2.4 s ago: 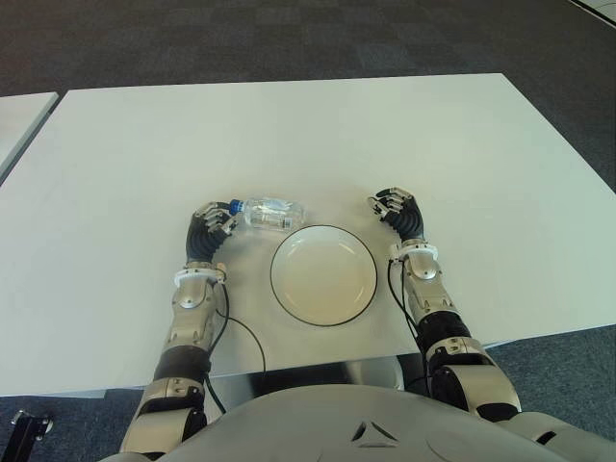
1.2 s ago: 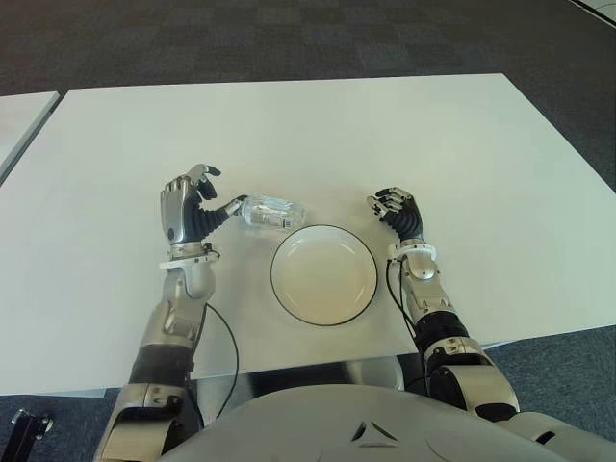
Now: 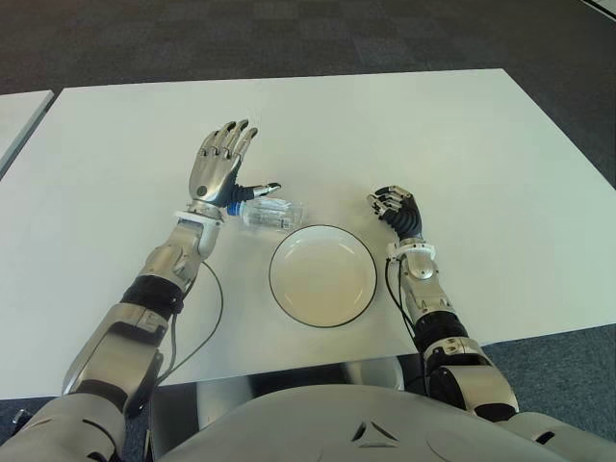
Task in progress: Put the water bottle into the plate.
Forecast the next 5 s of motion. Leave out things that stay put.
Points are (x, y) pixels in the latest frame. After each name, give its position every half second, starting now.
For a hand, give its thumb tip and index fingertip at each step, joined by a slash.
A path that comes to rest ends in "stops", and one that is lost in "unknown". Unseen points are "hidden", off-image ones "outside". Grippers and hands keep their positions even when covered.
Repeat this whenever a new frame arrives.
clear water bottle with blue cap: (269, 214) (269, 214) (271, 212) (267, 209) (261, 207) (254, 204) (242, 198) (225, 192) (215, 193) (198, 197) (191, 201)
left robot hand: (280, 186)/(256, 130) (284, 199)/(265, 150) (287, 200)/(274, 159) (284, 199)/(279, 164) (280, 198)/(283, 168) (275, 197)/(283, 172) (270, 200)/(277, 176) (263, 209)/(266, 184) (256, 207)/(256, 183) (244, 205)/(240, 181) (239, 206)/(234, 181)

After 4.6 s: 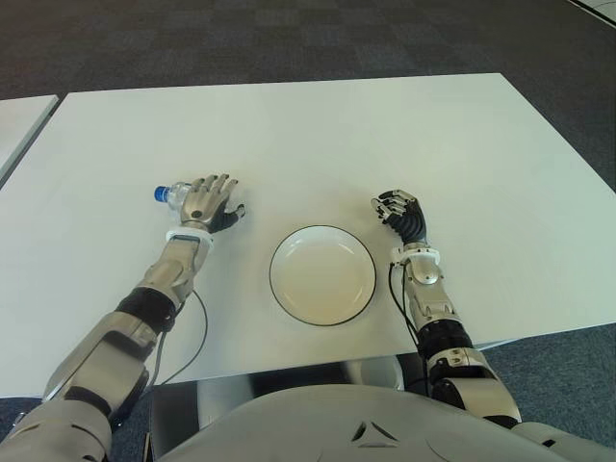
clear water bottle with blue cap: (194, 198) (190, 201) (167, 206) (167, 206) (167, 211) (166, 214) (164, 218) (165, 223) (166, 223) (161, 219) (155, 218)
left robot hand: (242, 205)/(237, 181) (239, 206)/(233, 181) (221, 202)/(210, 177) (220, 197)/(205, 172) (218, 181)/(197, 153) (217, 172)/(192, 141) (213, 167)/(184, 130) (204, 181)/(181, 146) (204, 204)/(184, 172) (203, 219)/(176, 186) (199, 227)/(168, 193)

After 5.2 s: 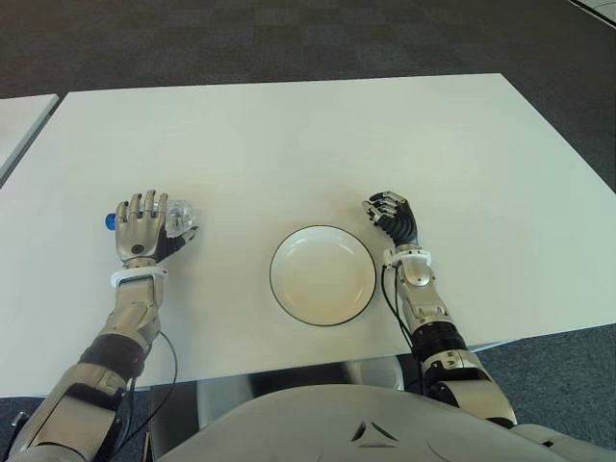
clear water bottle with blue cap: (152, 218) (142, 222) (138, 226) (133, 229) (128, 232) (128, 233) (129, 232) (133, 229) (157, 219) (190, 210) (204, 187)
left robot hand: (196, 228)/(165, 194) (186, 230)/(153, 198) (183, 229)/(147, 201) (179, 229)/(141, 203) (176, 228)/(135, 206) (173, 230)/(133, 207) (174, 229)/(133, 206) (177, 226)/(136, 203) (197, 218)/(157, 194) (225, 215)/(191, 186) (242, 193)/(206, 157)

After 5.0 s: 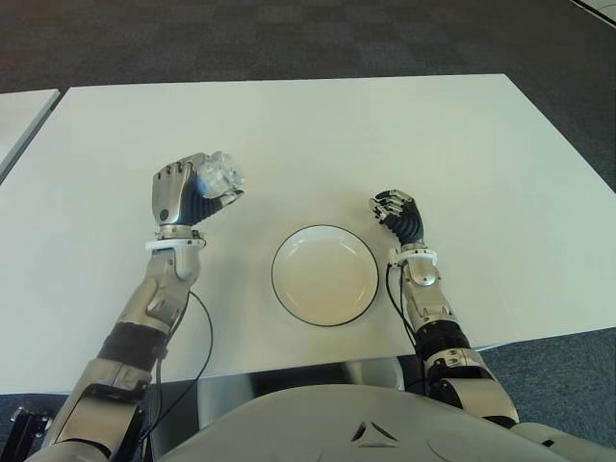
clear water bottle with blue cap: (204, 187) (244, 195) (284, 203) (308, 221) (313, 240) (309, 246) (308, 248) (309, 253) (310, 257) (311, 260) (311, 262)
left robot hand: (242, 193)/(206, 157) (279, 207)/(252, 167) (316, 221)/(299, 176) (334, 244)/(326, 197) (336, 266)/(334, 219) (332, 272)/(333, 225) (330, 274)/(335, 228) (330, 277)/(340, 229) (331, 278)/(342, 223) (332, 278)/(344, 218) (334, 276)/(345, 213)

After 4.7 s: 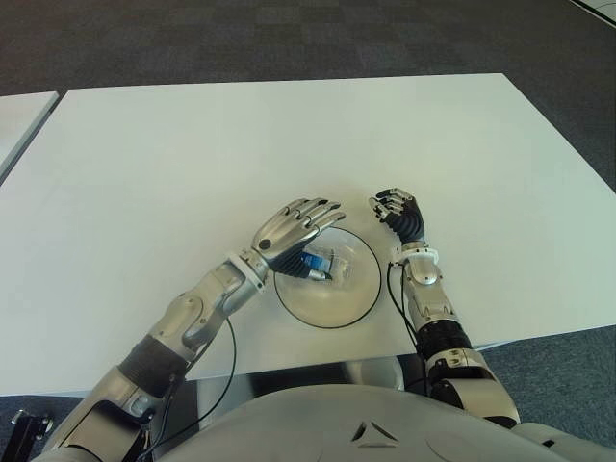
left robot hand: (332, 278)/(345, 216) (333, 271)/(341, 207) (323, 249)/(317, 182) (290, 221)/(265, 165) (243, 204)/(216, 189) (238, 209)/(224, 204) (233, 208)/(224, 207) (237, 205)/(227, 208) (243, 209)/(234, 211) (248, 212)/(239, 214) (252, 215)/(244, 217)

